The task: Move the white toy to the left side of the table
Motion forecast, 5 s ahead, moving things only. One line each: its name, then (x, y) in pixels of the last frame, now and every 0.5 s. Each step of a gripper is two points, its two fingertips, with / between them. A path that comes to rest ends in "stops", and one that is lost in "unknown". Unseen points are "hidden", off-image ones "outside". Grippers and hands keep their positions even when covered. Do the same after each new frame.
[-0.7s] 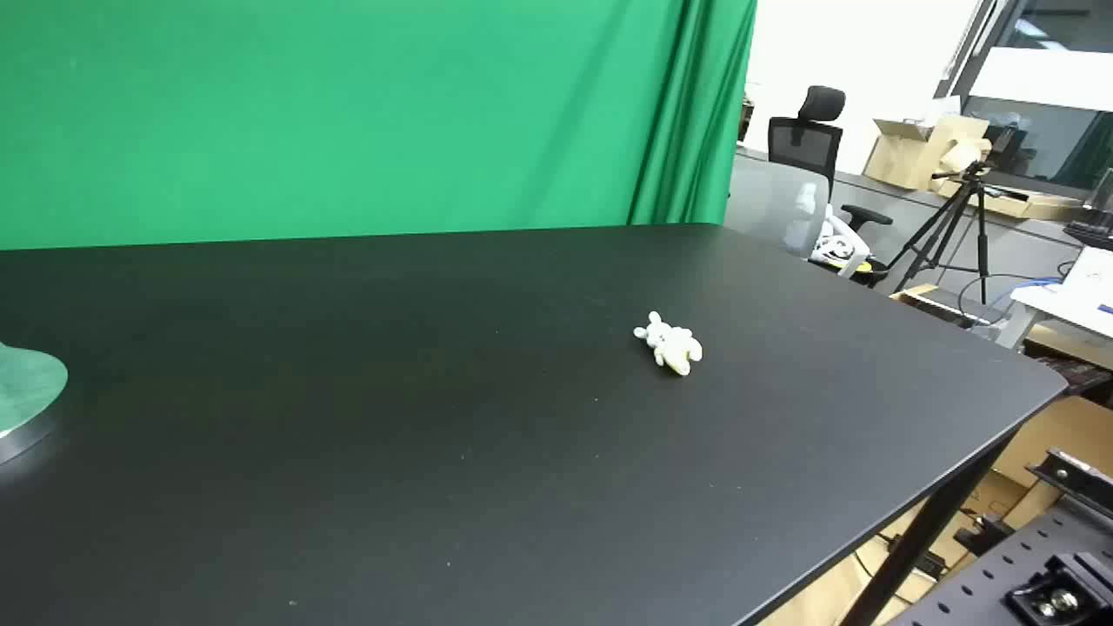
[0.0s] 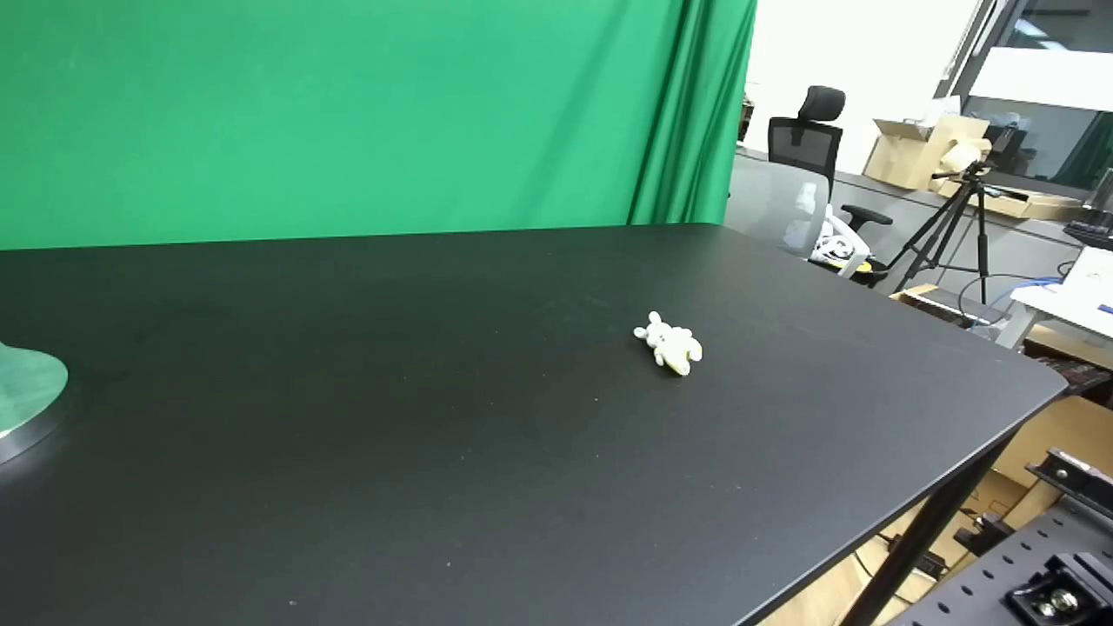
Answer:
black two-finger gripper: outside outside outside (727, 35)/(810, 36) (701, 54)/(783, 58) (686, 116)/(764, 119) (686, 199)/(759, 198) (683, 269)/(751, 264) (665, 312)/(733, 305) (657, 338)/(723, 329) (656, 337)/(707, 327)

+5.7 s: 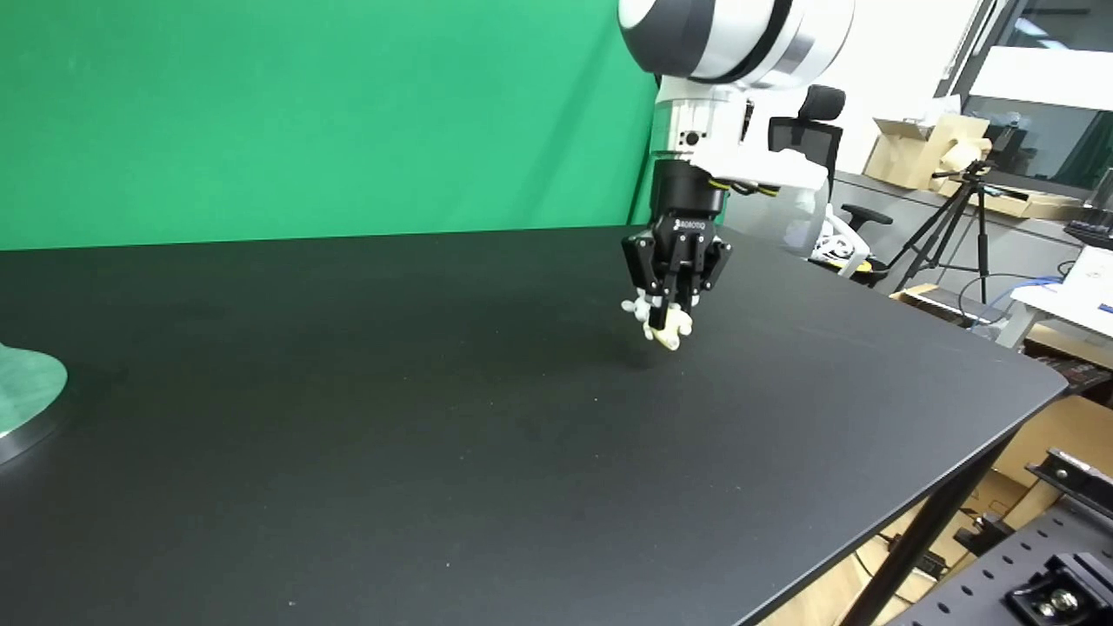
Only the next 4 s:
white plush toy: (659, 318) (630, 247) (616, 234) (603, 225) (591, 217) (586, 232) (574, 261) (565, 279) (562, 287)
black two-finger gripper: (657, 327)/(682, 315) (626, 252)/(654, 240) (612, 239)/(639, 228) (599, 231)/(625, 222) (588, 225)/(612, 216) (583, 240)/(607, 229) (571, 269)/(595, 257) (557, 282)/(591, 270) (541, 278)/(596, 268)

